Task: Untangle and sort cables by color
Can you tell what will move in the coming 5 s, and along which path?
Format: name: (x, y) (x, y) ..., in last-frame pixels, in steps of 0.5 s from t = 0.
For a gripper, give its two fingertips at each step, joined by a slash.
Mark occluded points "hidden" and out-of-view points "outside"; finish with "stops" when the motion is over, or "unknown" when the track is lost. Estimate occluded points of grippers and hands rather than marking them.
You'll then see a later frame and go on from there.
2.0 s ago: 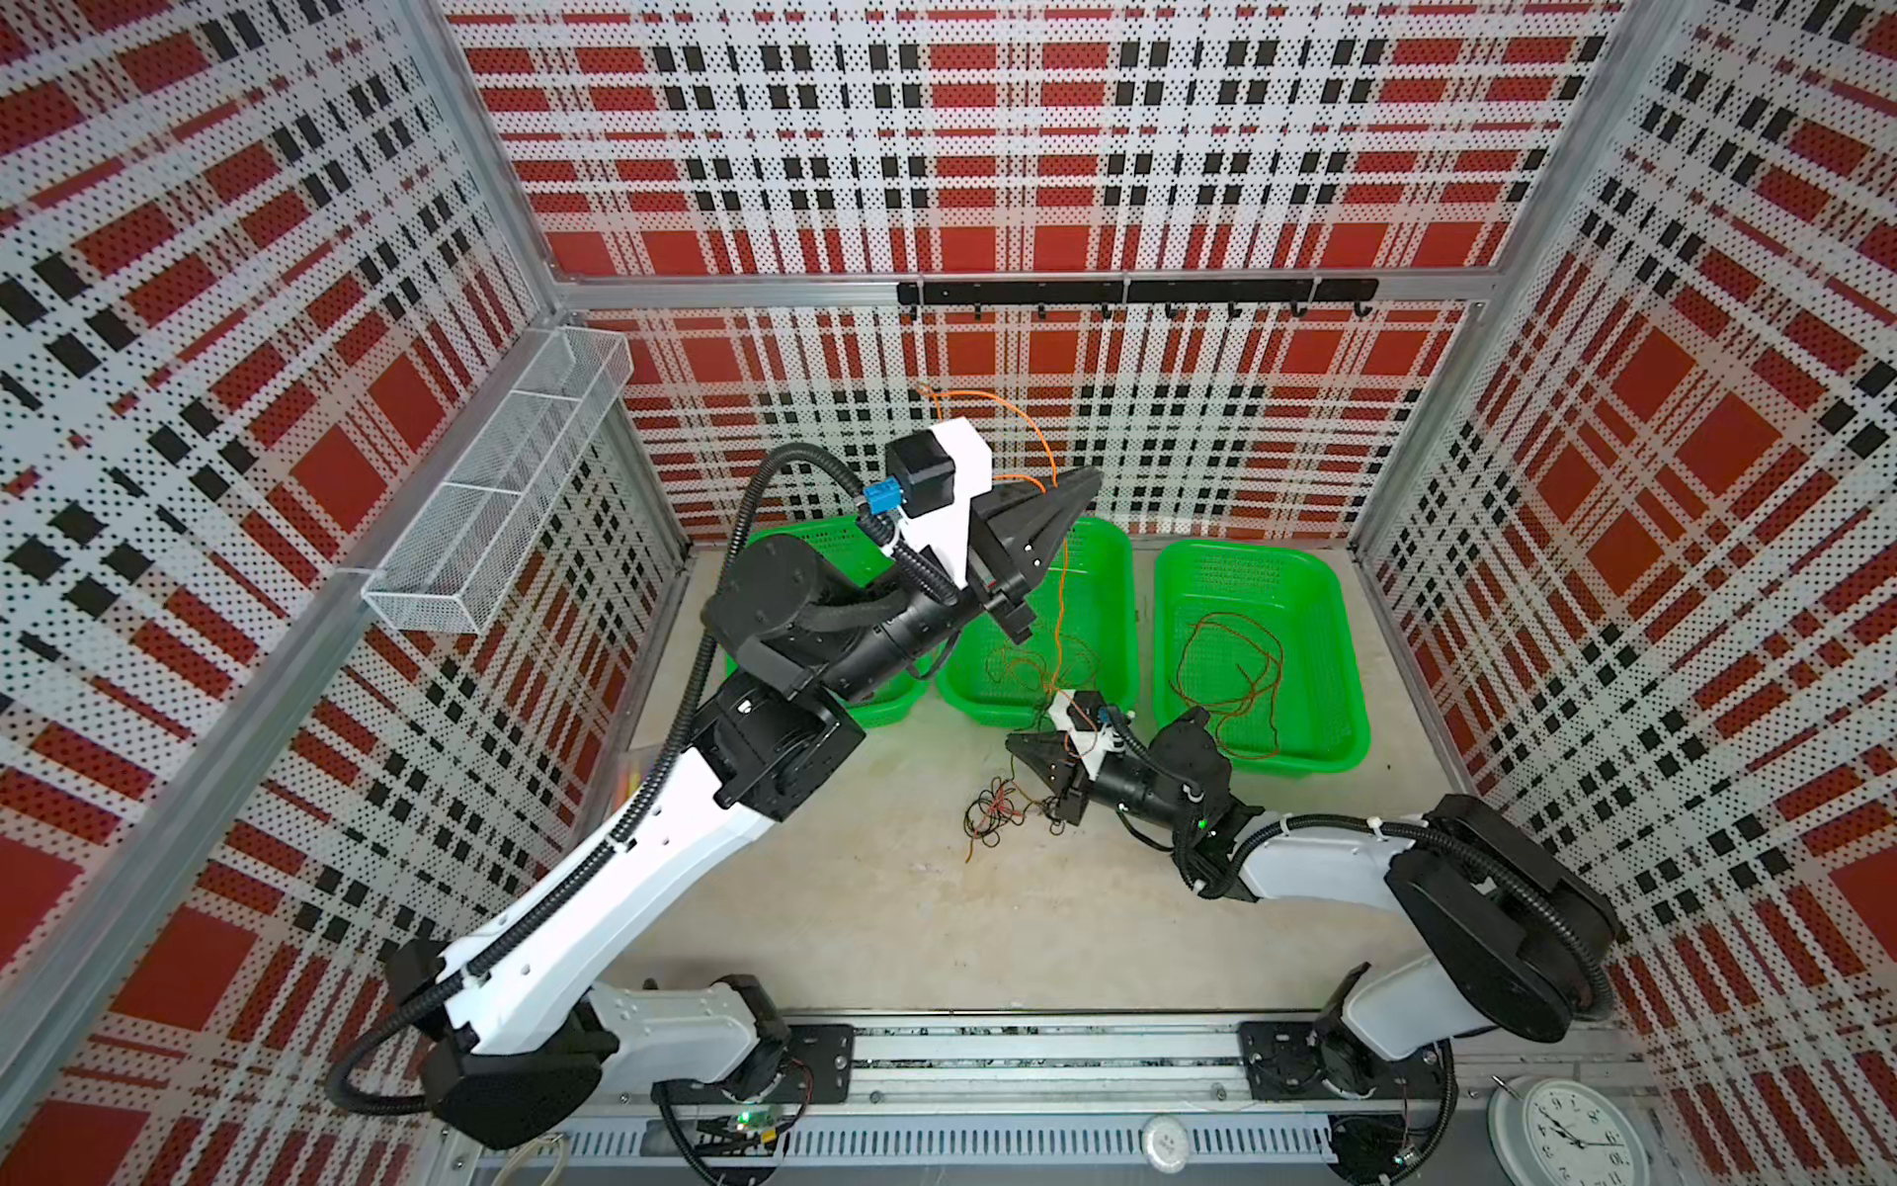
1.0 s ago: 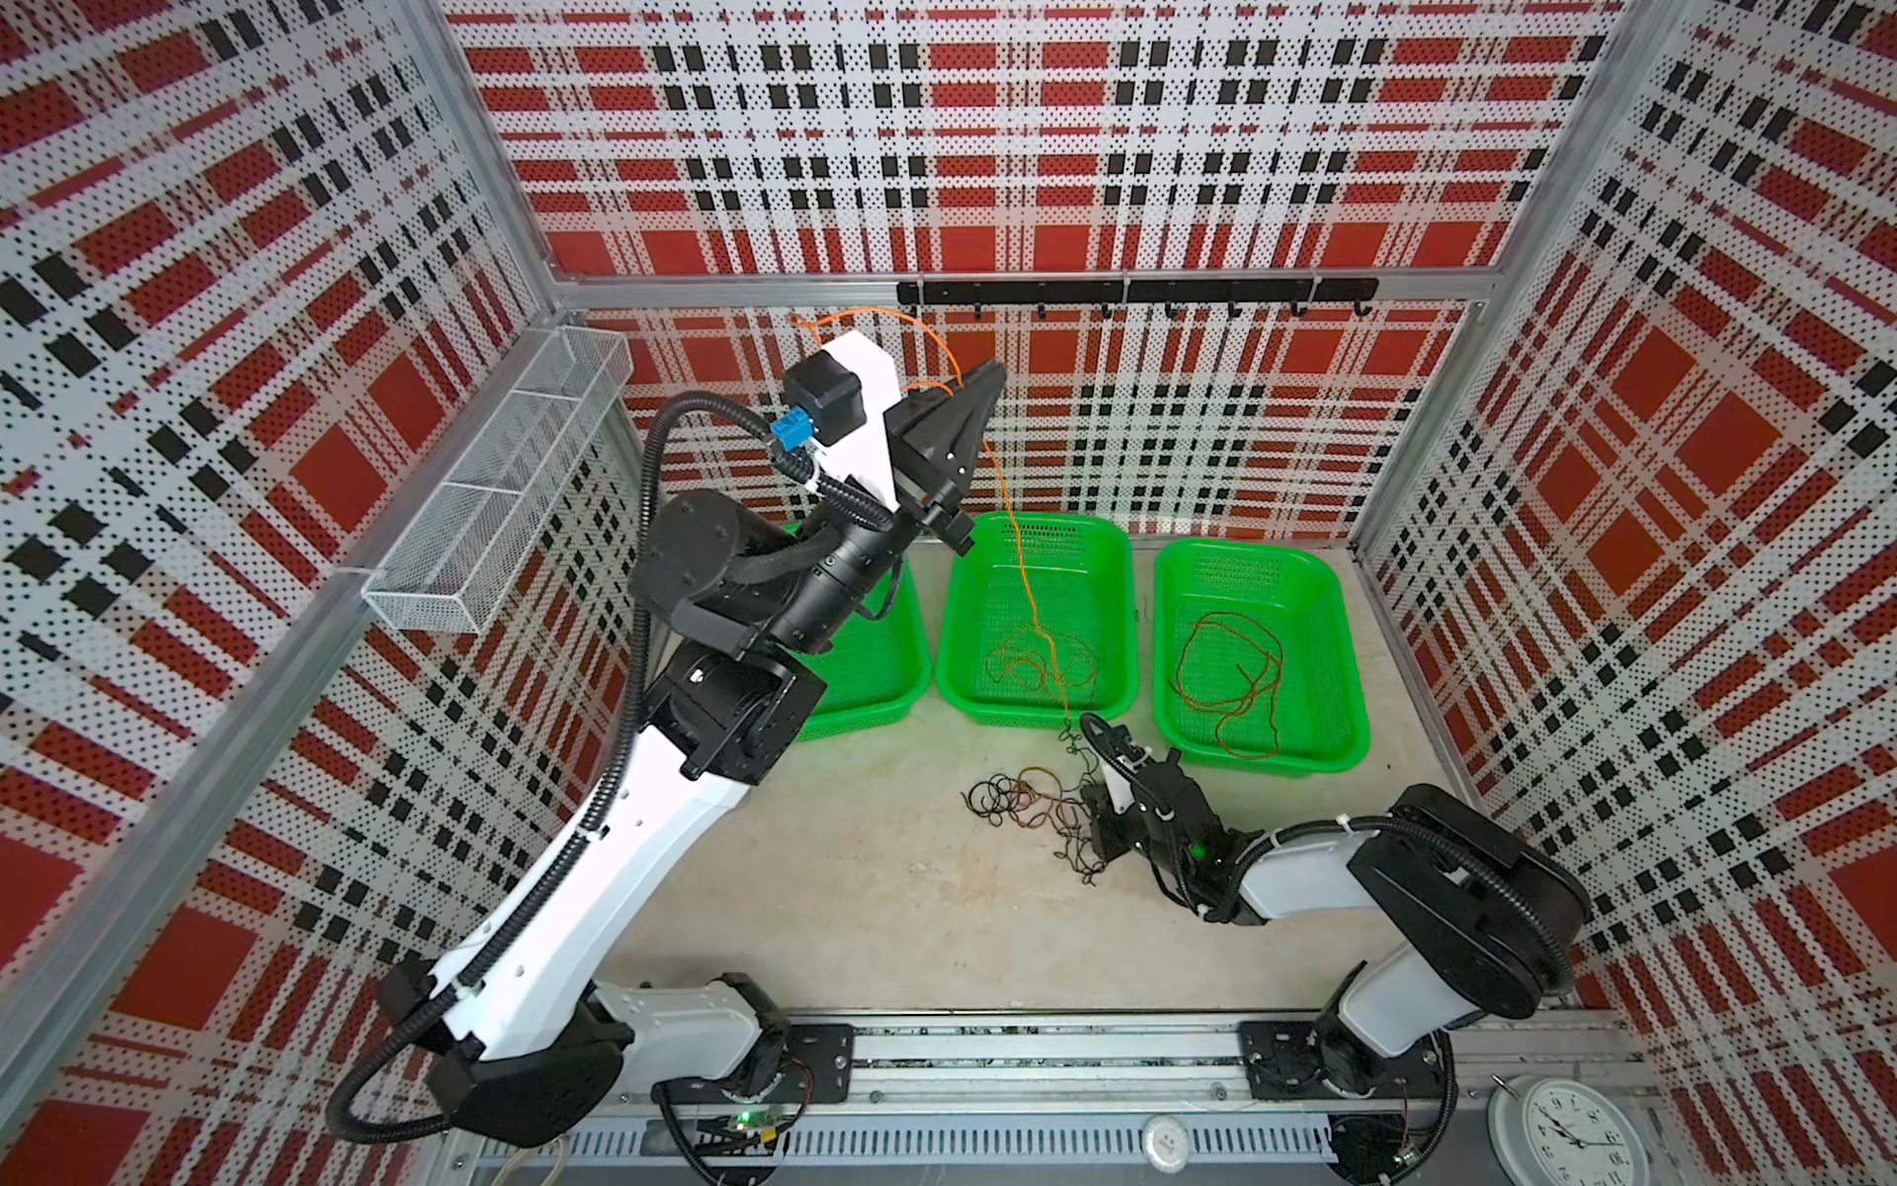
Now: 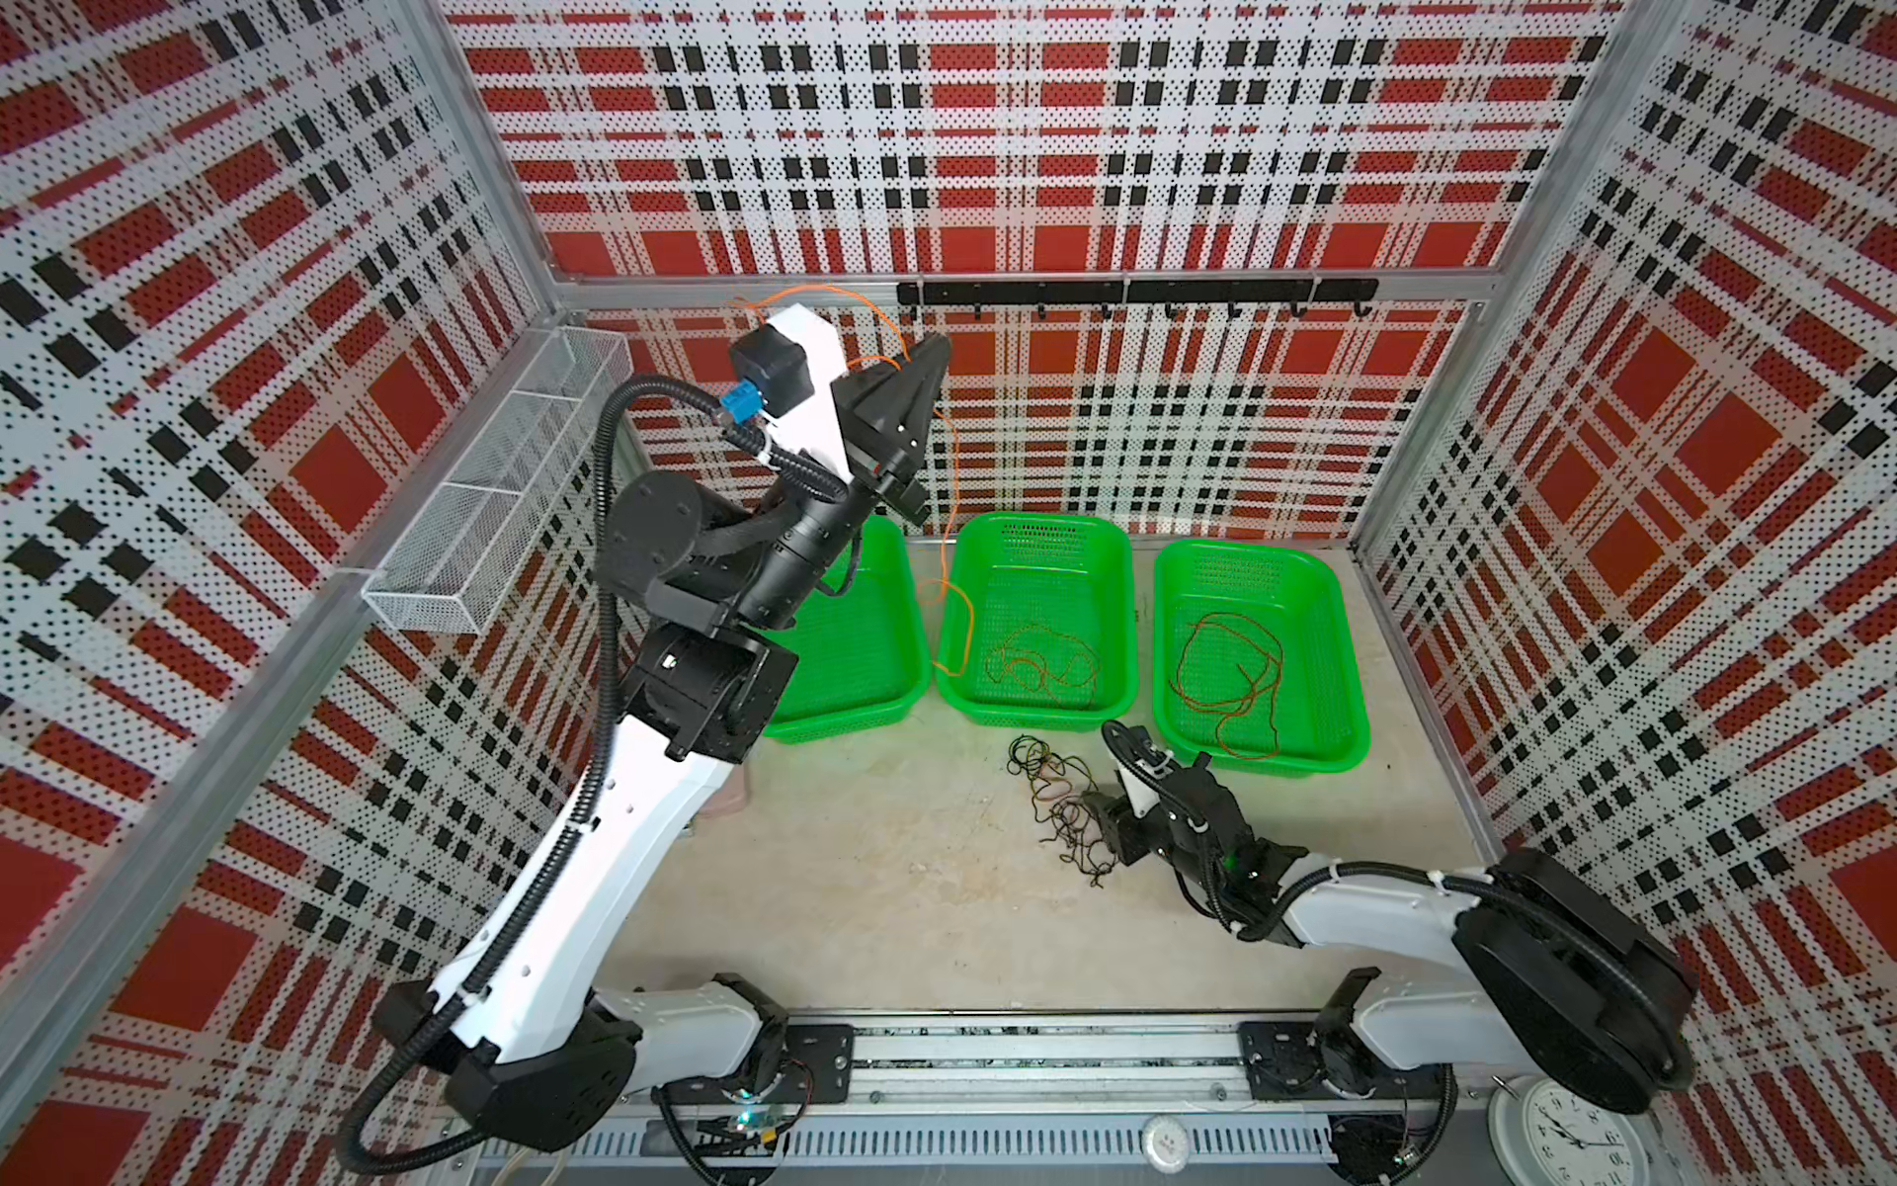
orange cable: (919, 474) (1005, 546) (1021, 590) (1037, 635) (1043, 652) stops
robot's left gripper: (941, 342)/(943, 344) (997, 412)/(999, 413) (1059, 456)/(1060, 457) (1073, 532)/(1075, 532) (1017, 550)/(1081, 568) (1032, 554)/(1093, 584) (1030, 616)/(1077, 628) (992, 566)/(1063, 595) (936, 615)/(1009, 646) (937, 622)/(1006, 654) (953, 632)/(1008, 662)
robot's right gripper: (1086, 795)/(1118, 776) (1085, 770)/(1126, 736) (1090, 788)/(1132, 755) (1095, 794)/(1136, 767) (1115, 792)/(1136, 777) (1101, 811)/(1142, 790) (1103, 812)/(1146, 793) (1092, 853)/(1134, 833) (1091, 880)/(1130, 860) (1098, 874)/(1115, 864) (1112, 818)/(1113, 817)

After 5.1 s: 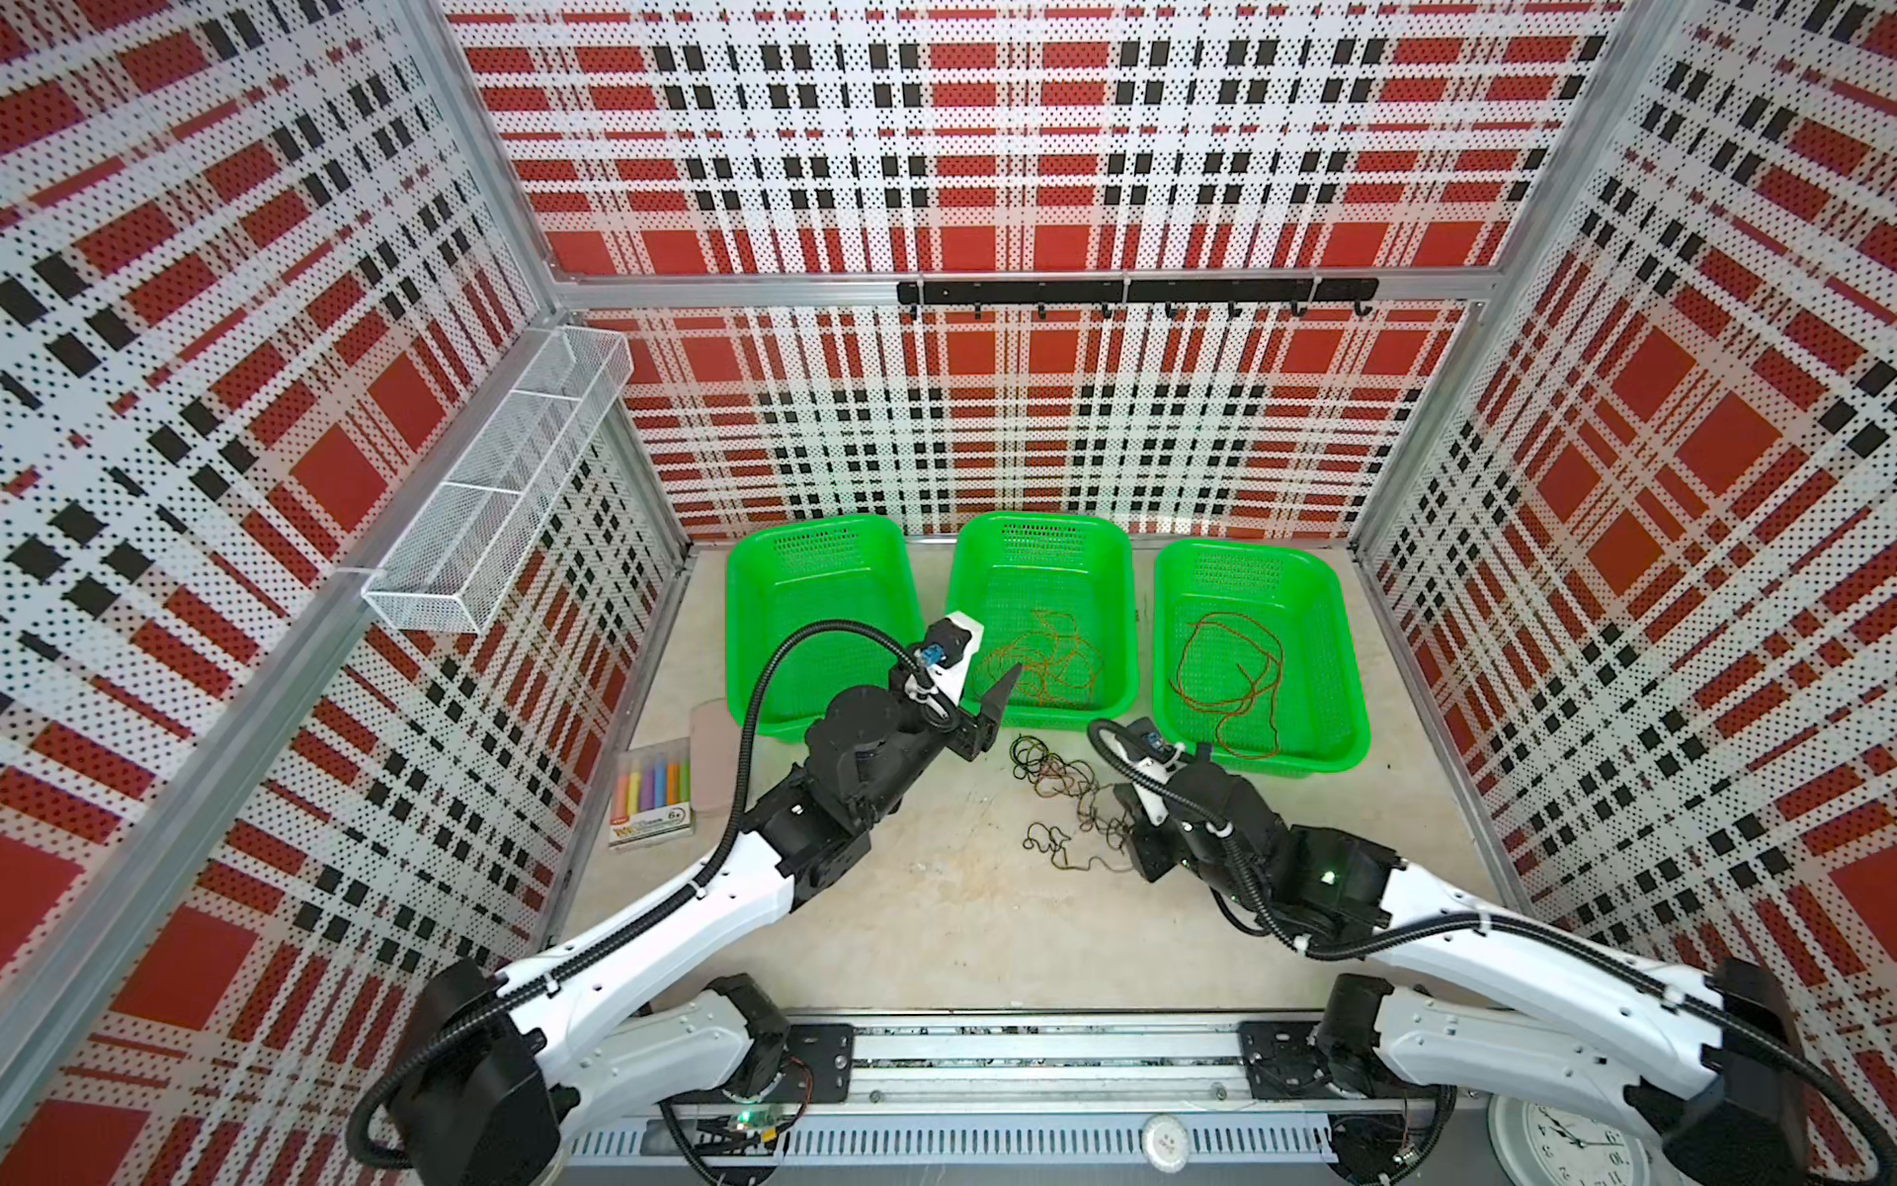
black cable: (1058, 780) (1129, 771) (1118, 747) (1110, 760) (1103, 772) (1089, 771) (1079, 762) (1079, 755) (1069, 710) (1027, 666) (985, 653)
black cable: (1076, 824) (1109, 807) (1123, 765) (1112, 786) (1101, 807) (1094, 808) (1091, 803) (1091, 808) (1114, 802) (1135, 784) (1130, 784)
red cable: (1073, 795) (1113, 789) (1109, 759) (1099, 784) (1089, 808) (1070, 806) (1057, 795) (1063, 797) (1069, 779) (1049, 743) (1009, 734)
robot's left gripper: (969, 636)/(1020, 669) (1052, 681)/(1084, 731) (1115, 705)/(1131, 737) (1091, 676)/(1118, 716) (1065, 687)/(1098, 737) (1092, 680)/(1096, 686) (1104, 652)/(1106, 653) (1118, 640)/(1119, 642) (1083, 608)/(1085, 610) (987, 565)/(988, 566) (899, 535)/(901, 536)
robot's right gripper: (1119, 792)/(1120, 791) (1155, 698)/(1157, 697) (1129, 683)/(1131, 682) (1107, 687)/(1109, 686) (1111, 684)/(1113, 683) (1102, 698)/(1103, 696) (1103, 735)/(1144, 695) (1083, 758)/(1098, 741) (1127, 767)/(1128, 766) (1175, 761)/(1176, 761) (1182, 782)/(1184, 782)

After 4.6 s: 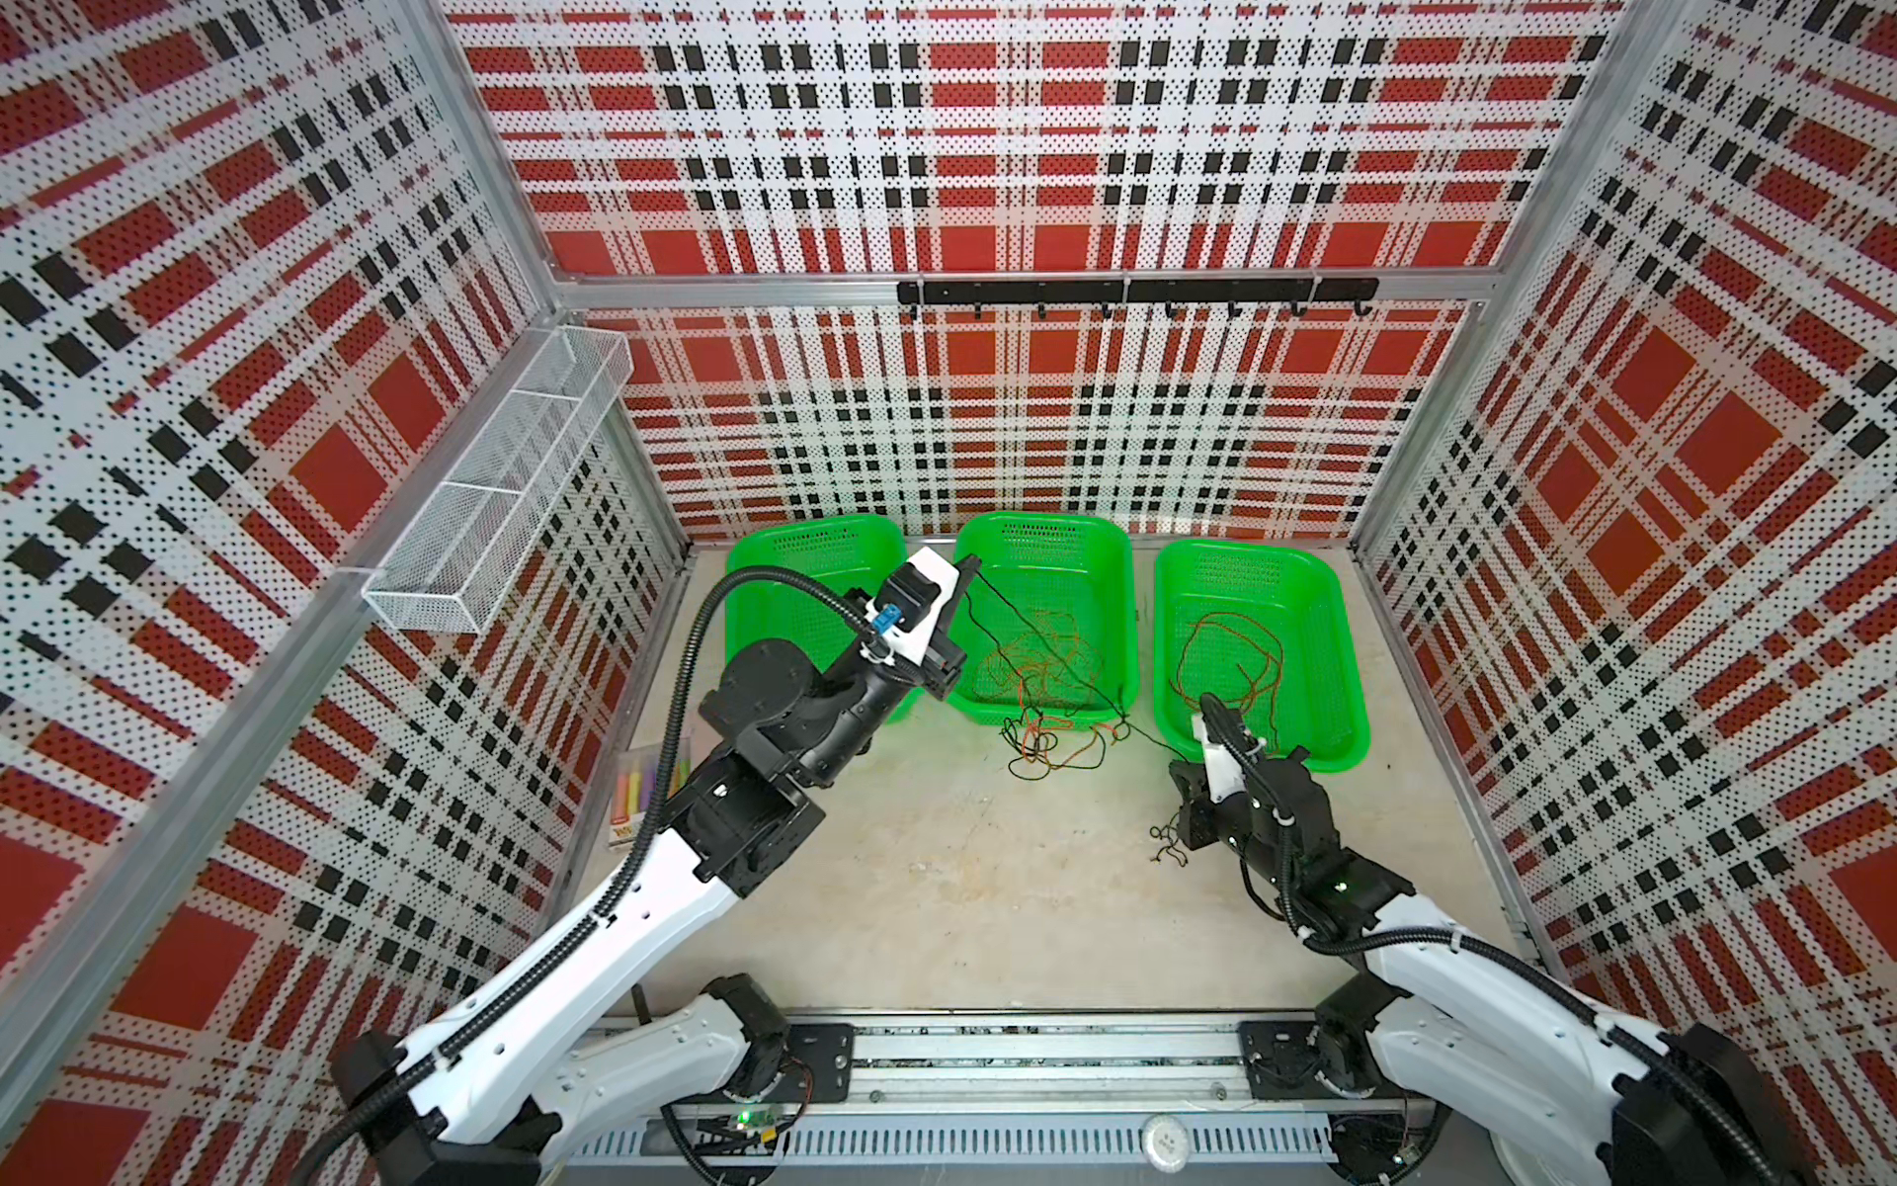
black cable: (1017, 658) (977, 652) (962, 658) (1034, 711) (1057, 726) (1072, 722) (1085, 710) (1098, 699) (1090, 672) (1047, 633) (1015, 605)
black cable: (1138, 780) (1128, 785) (1103, 788) (1032, 787) (1042, 800) (1052, 795) (1061, 781) (1069, 768) (1079, 764) (1102, 774) (1108, 780)
red cable: (1043, 735) (1001, 734) (976, 739) (1020, 772) (1034, 790) (1047, 789) (1059, 775) (1071, 762) (1085, 755) (1108, 759) (1101, 759)
robot's left gripper: (971, 559)/(974, 560) (898, 537)/(900, 538) (964, 565)/(966, 567) (1028, 608)/(1029, 609) (1073, 634)/(1075, 636) (1074, 616)/(1076, 617) (1106, 617)/(1108, 619) (1126, 599)/(1128, 601) (1099, 537)/(1101, 539) (1018, 449)/(1020, 450) (990, 421)/(993, 423)
robot's right gripper: (1174, 767)/(1175, 767) (1188, 782)/(1189, 782) (1149, 785)/(1178, 777) (1066, 809)/(1099, 770) (1062, 816)/(1098, 769) (1056, 828)/(1088, 778) (1046, 817)/(1084, 762) (1063, 788)/(1079, 767) (1079, 792)/(1081, 789) (1101, 801)/(1103, 799) (1108, 810)/(1113, 805)

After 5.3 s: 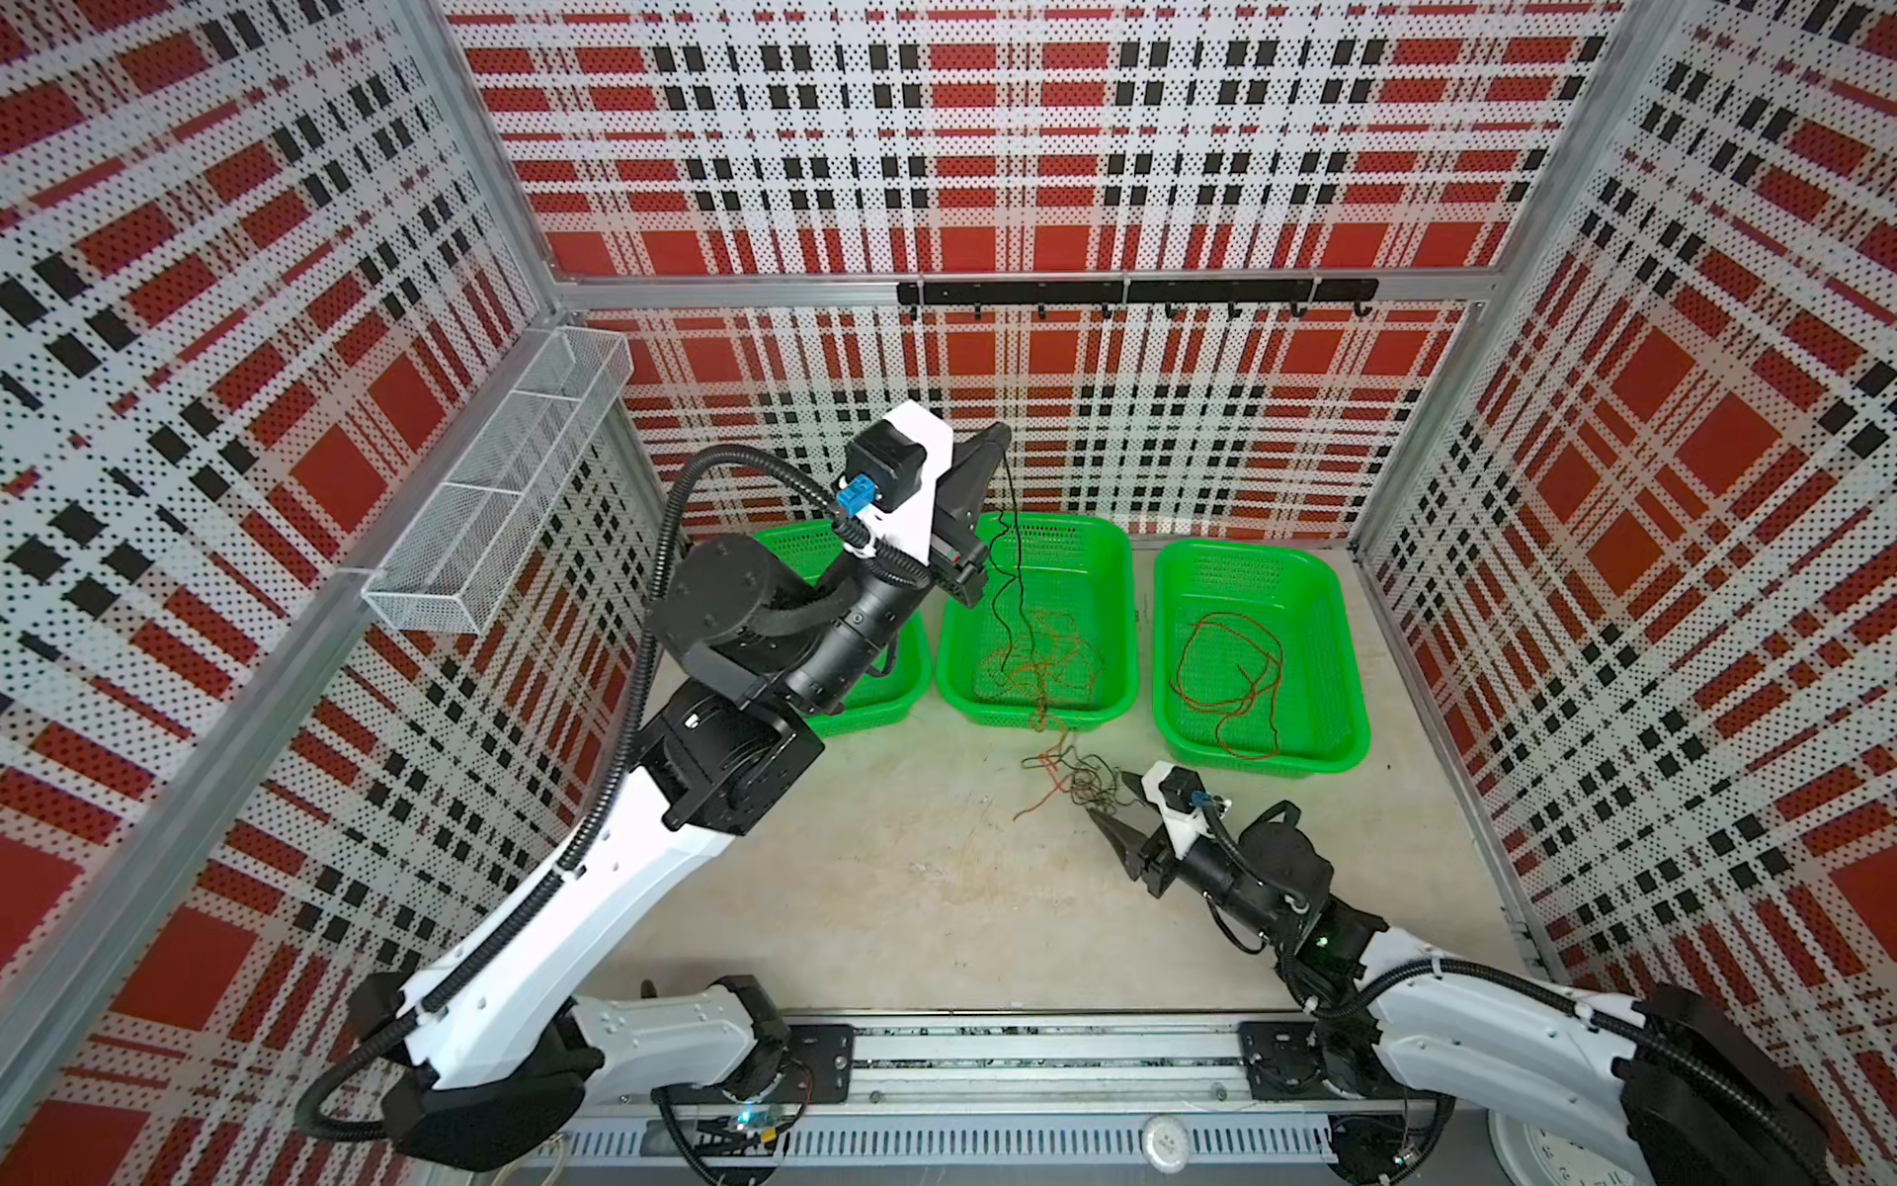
black cable: (1014, 602) (1029, 628) (1030, 633) (991, 581) (943, 553) (879, 568) (848, 617) (848, 624) (850, 635) (851, 661) (851, 667)
black cable: (1085, 780) (1035, 828) (1005, 862) (1028, 858) (1041, 855) stops
red cable: (1058, 759) (1039, 795) (1034, 823) (1066, 828) (1081, 828) stops
robot's left gripper: (1005, 432)/(1008, 434) (1039, 461)/(1042, 463) (1068, 487)/(1070, 489) (1021, 440)/(1024, 442) (939, 371)/(941, 372) (857, 429)/(859, 430) (814, 456)/(816, 456) (832, 526)/(834, 527) (798, 539)/(861, 543) (774, 515)/(848, 515) (853, 573)/(926, 591)
robot's right gripper: (1092, 810)/(1122, 778) (1024, 810)/(1051, 754) (981, 813)/(994, 781) (1043, 793)/(1044, 791) (1079, 800)/(1081, 799) (1064, 783)/(1098, 755) (1064, 743)/(1120, 698) (1111, 655)/(1169, 627) (1098, 710)/(1138, 684) (1092, 808)/(1131, 776) (1089, 816)/(1111, 801)

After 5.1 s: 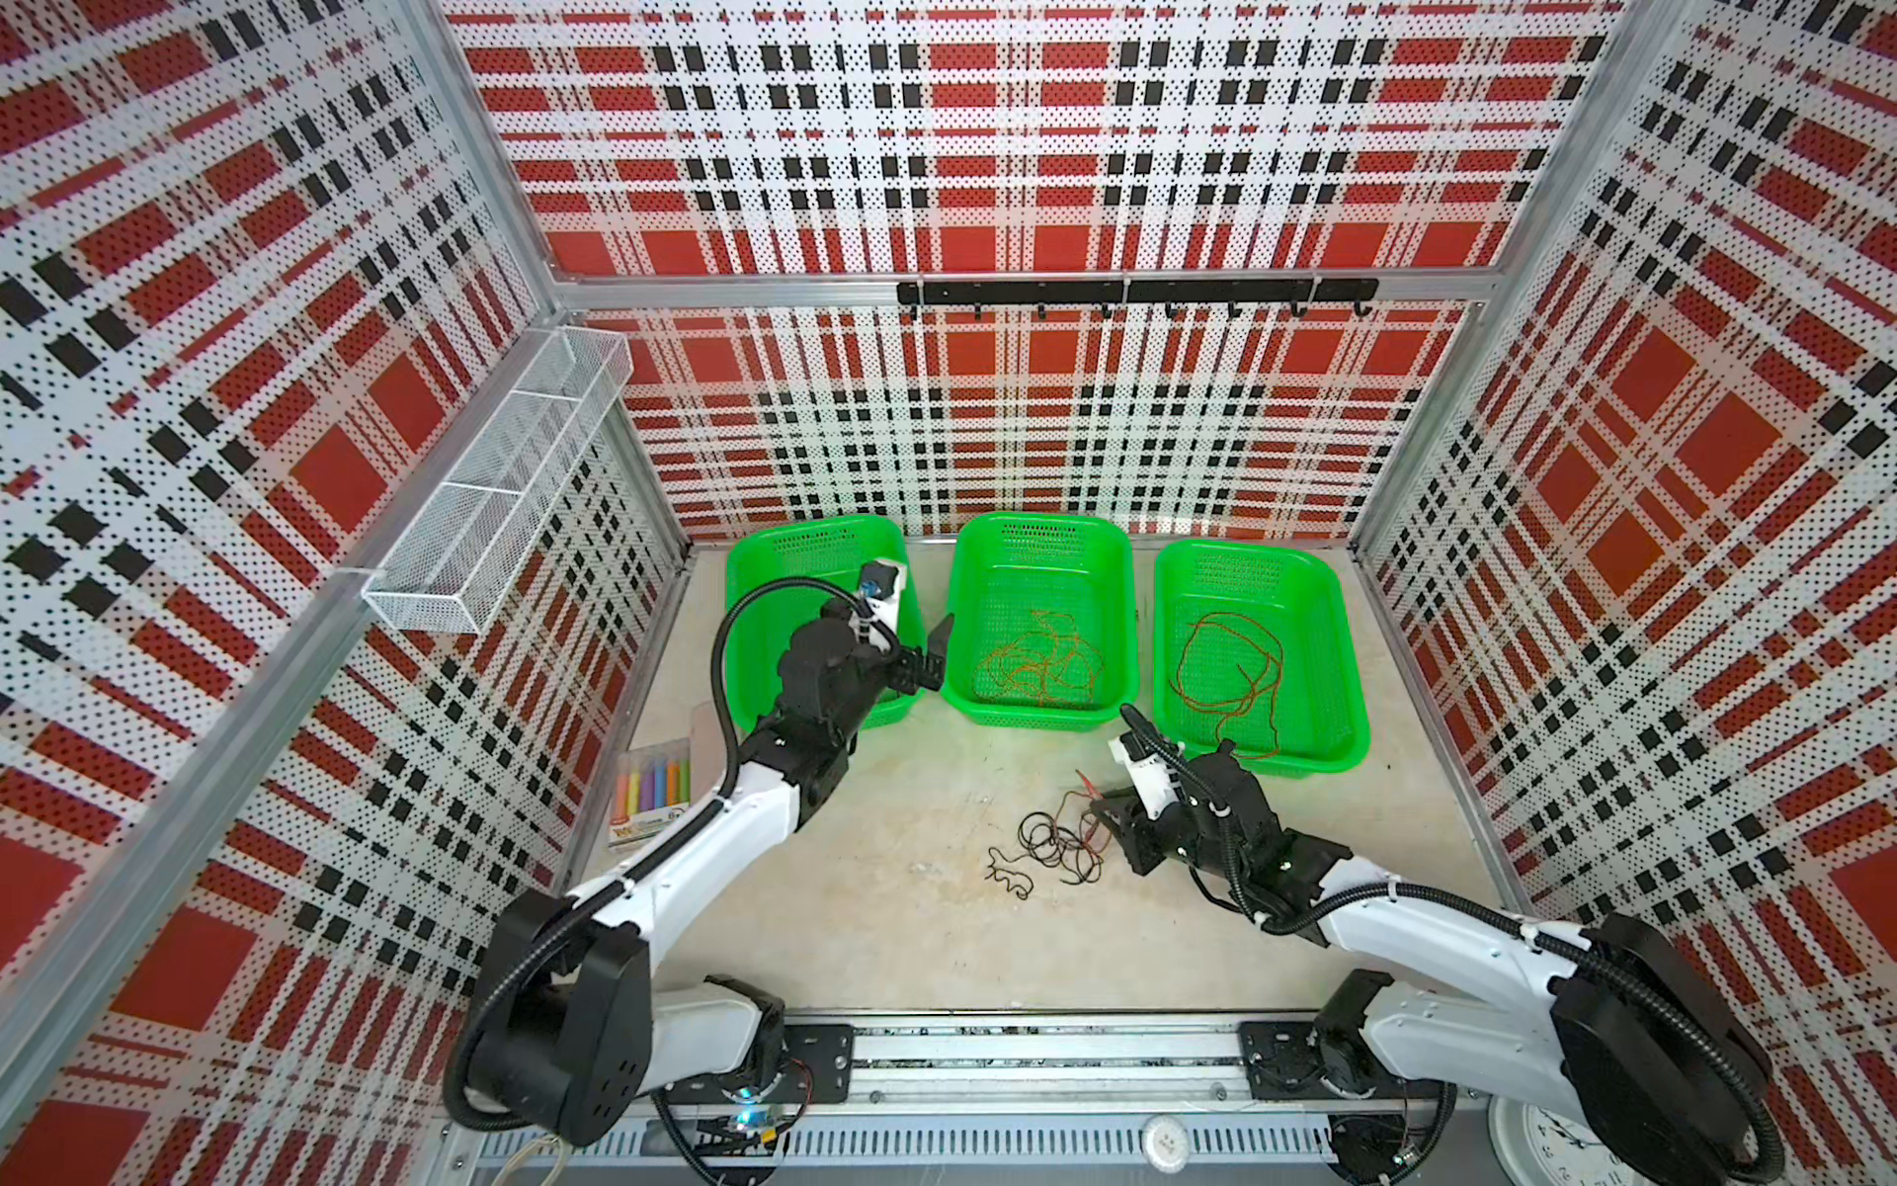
black cable: (1043, 854) (1049, 842) (1062, 840) (1066, 839) (1067, 828) (1069, 791) (1024, 764) (1009, 761) (1025, 761) (1080, 772) (1089, 778)
red cable: (1088, 821) (1091, 801) (1096, 801) (1097, 801) (1105, 777) (1131, 712) (1160, 677) (1205, 677) (1213, 660) (1173, 671) (1149, 680)
robot's left gripper: (874, 593)/(947, 618) (982, 748)/(1022, 783) (1029, 799)/(1062, 836) (1060, 812)/(1086, 844) (1066, 817)/(1068, 819) (1049, 794)/(1050, 796) (972, 773)/(974, 773) (936, 775)/(937, 775) (923, 785)/(925, 785) (965, 755)/(1024, 793) (1036, 717)/(1099, 771)
robot's right gripper: (1091, 808)/(1101, 802) (1098, 774)/(1100, 773) (1104, 774)/(1106, 772) (1097, 778)/(1098, 777) (1106, 756)/(1108, 755) (1178, 662)/(1179, 661) (1222, 625)/(1225, 625) (1299, 613)/(1302, 612) (1316, 603)/(1319, 602) (1223, 617)/(1225, 616) (1195, 630)/(1197, 629)

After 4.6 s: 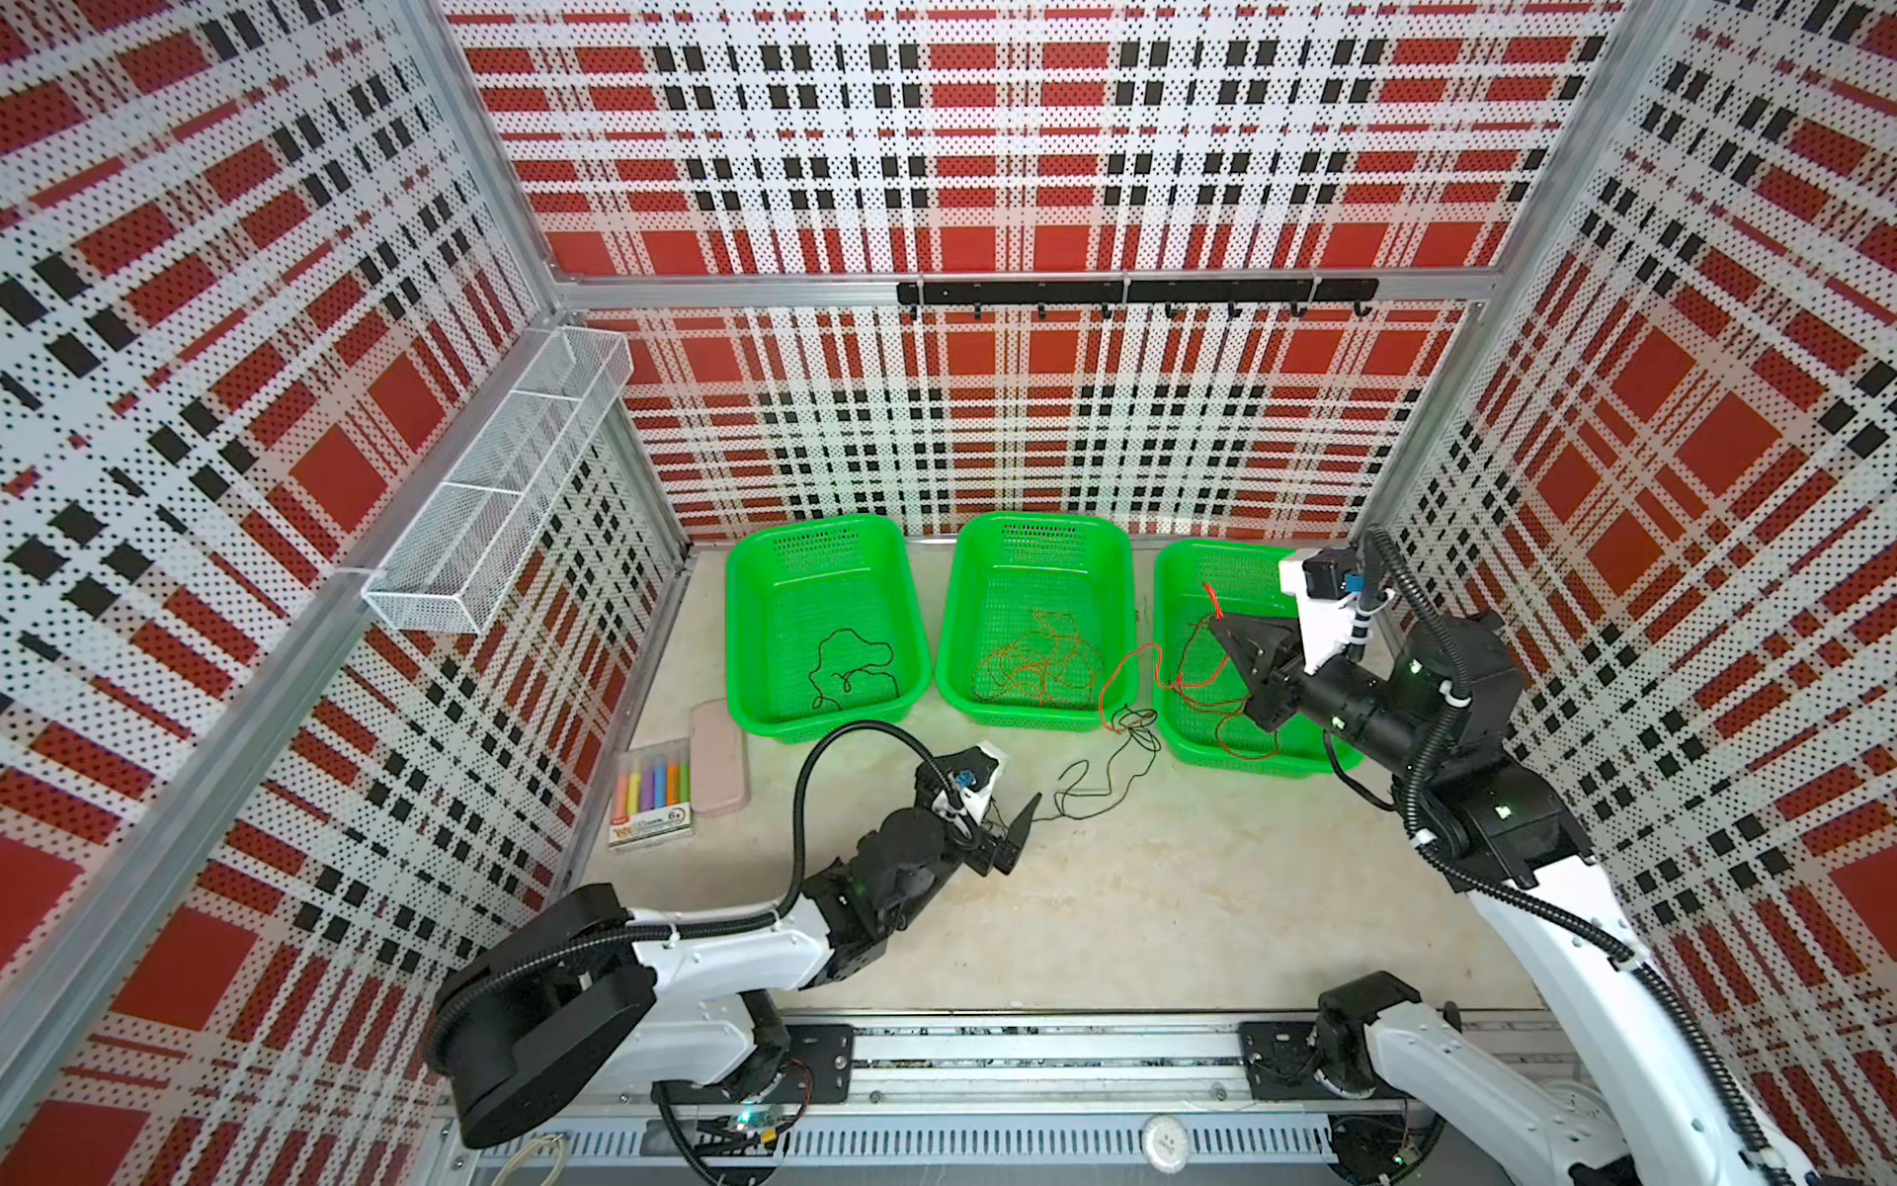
black cable: (1091, 774) (1089, 779) (1085, 780) (1069, 770) (1052, 779) (1056, 809) (1058, 809) (1053, 801) (1040, 775) (1032, 760) (1021, 761)
red cable: (1165, 673) (1145, 682) (1130, 688) (1130, 689) (1152, 661) (1202, 619) (1237, 637) (1229, 655) stops
robot's left gripper: (974, 751)/(1036, 797) (1052, 711)/(1113, 763) (1074, 711)/(1100, 733) (1077, 702)/(1079, 703) (1062, 726)/(1064, 728) (1055, 762)/(1057, 764) (1055, 768)/(1057, 769) (1053, 756)/(1054, 758) (1038, 714)/(1040, 715) (1034, 702)/(1036, 704) (1030, 696)/(1032, 698)
robot's right gripper: (1214, 620)/(1216, 619) (1190, 635)/(1192, 633) (1181, 650)/(1183, 648) (1169, 672)/(1171, 671) (1222, 634)/(1223, 632) (1276, 574)/(1279, 573) (1297, 612)/(1300, 611) (1250, 645)/(1327, 640) (1144, 744)/(1195, 710) (1057, 798)/(1079, 777) (1049, 768)/(1050, 767)

